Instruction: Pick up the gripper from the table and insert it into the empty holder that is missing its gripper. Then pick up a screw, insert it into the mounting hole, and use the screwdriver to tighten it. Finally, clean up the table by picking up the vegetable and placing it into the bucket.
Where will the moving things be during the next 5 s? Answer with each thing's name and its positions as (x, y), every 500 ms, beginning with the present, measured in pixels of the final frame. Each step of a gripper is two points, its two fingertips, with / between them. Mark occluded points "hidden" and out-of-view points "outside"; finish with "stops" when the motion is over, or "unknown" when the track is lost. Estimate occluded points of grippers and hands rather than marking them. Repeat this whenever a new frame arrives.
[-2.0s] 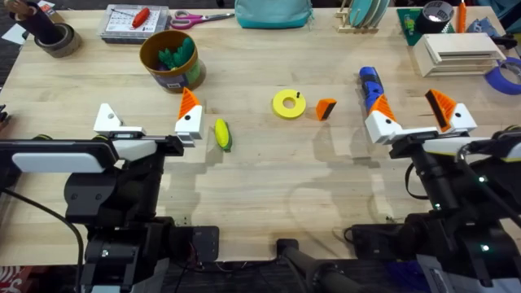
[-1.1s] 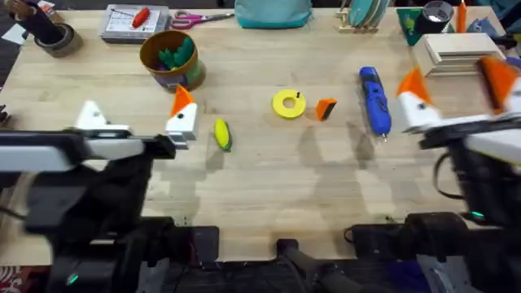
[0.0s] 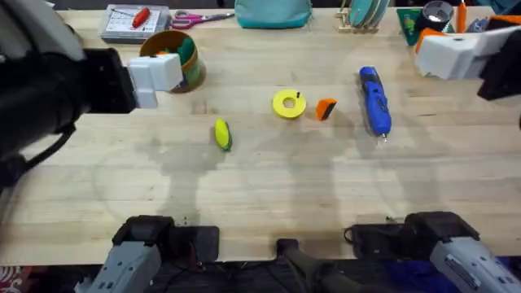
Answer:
yellow and green toy corn: (223, 135) (223, 135) (223, 135) (223, 135) (223, 135) (223, 135) (223, 135) (212, 135) stops
left gripper: (41, 59)/(163, 53) (88, 83)/(186, 81) (92, 89)/(191, 88) (137, 104)/(219, 108) (173, 116)/(234, 124) (187, 123)/(232, 129) (201, 130)/(230, 135) (208, 133)/(221, 138) (206, 116)/(221, 123) (168, 85)/(209, 88) (144, 79)/(214, 81)
right gripper: (427, 29)/(494, 17) (388, 75)/(461, 67) (389, 70)/(462, 63) (387, 66)/(461, 61) (385, 65)/(460, 60) stops

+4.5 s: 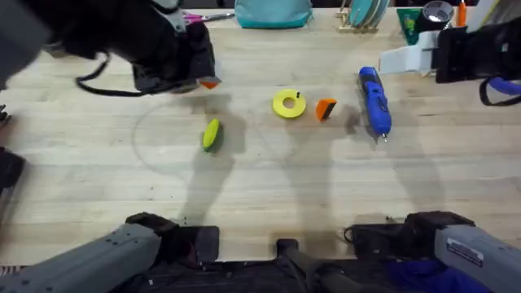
left gripper: (168, 85)/(209, 88) (144, 79)/(214, 81) (120, 74)/(219, 75) (103, 53)/(216, 59) (99, 33)/(208, 54) (72, 5)/(191, 26) (90, 20)/(201, 39) (108, 35)/(211, 52) (133, 55)/(225, 77) (162, 79)/(241, 108) (192, 103)/(257, 140)

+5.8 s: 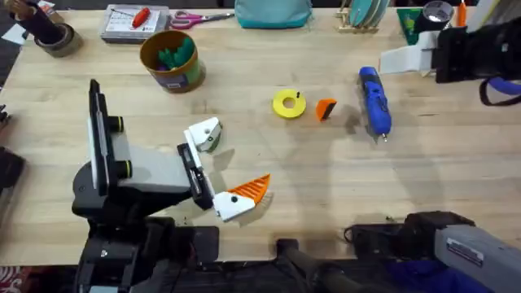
right gripper: (383, 64)/(457, 59) (383, 64)/(457, 59) (382, 66)/(456, 61) (382, 70)/(456, 63) (382, 73)/(455, 65) (368, 84)/(438, 72) (340, 88)/(397, 77) (325, 96)/(375, 84) (318, 111)/(365, 98) (311, 115)/(356, 106) (305, 112)/(349, 107)

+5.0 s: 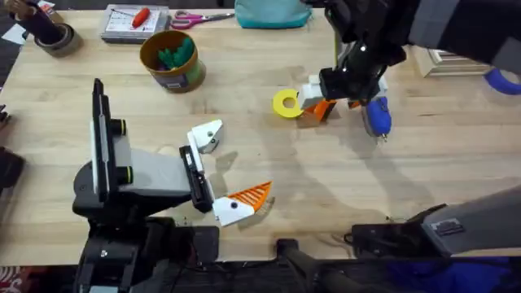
orange gripper finger piece: (326, 109) (326, 109) (327, 110) (331, 91) (334, 51) (328, 28) (322, 5) (290, 34) (274, 78) (264, 108) (257, 128)
right gripper: (305, 112)/(349, 107) (313, 111)/(339, 109) (321, 110)/(333, 110) (325, 90)/(337, 92) (329, 50)/(338, 53) (327, 27)/(333, 30) (324, 5)/(328, 7) (294, 32)/(298, 44) (279, 75)/(283, 85) (269, 105)/(272, 114) (262, 125)/(265, 132)

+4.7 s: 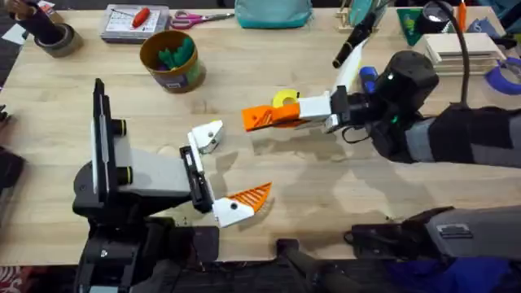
orange gripper finger piece: (260, 118) (254, 134) (250, 143) (246, 146) (240, 147) (238, 149) (239, 151) (235, 151) (234, 150) stops
right gripper: (265, 115)/(269, 123) (260, 131)/(263, 139) (256, 140)/(260, 148) (252, 142)/(255, 151) (247, 143)/(250, 152) (244, 145)/(247, 154) (243, 146)/(247, 155) (241, 148)/(244, 155) (240, 146)/(243, 154) stops

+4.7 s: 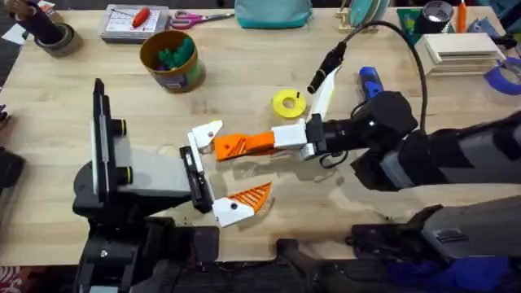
orange gripper finger piece: (232, 147) (232, 147) (232, 147) (230, 146) (228, 144) (225, 141) (222, 139) stops
right gripper: (238, 143)/(241, 151) (238, 143)/(241, 152) (238, 143)/(242, 153) (236, 142)/(240, 152) (234, 140)/(238, 150) (230, 137)/(234, 147) (227, 134)/(231, 145) (225, 133)/(229, 144) stops

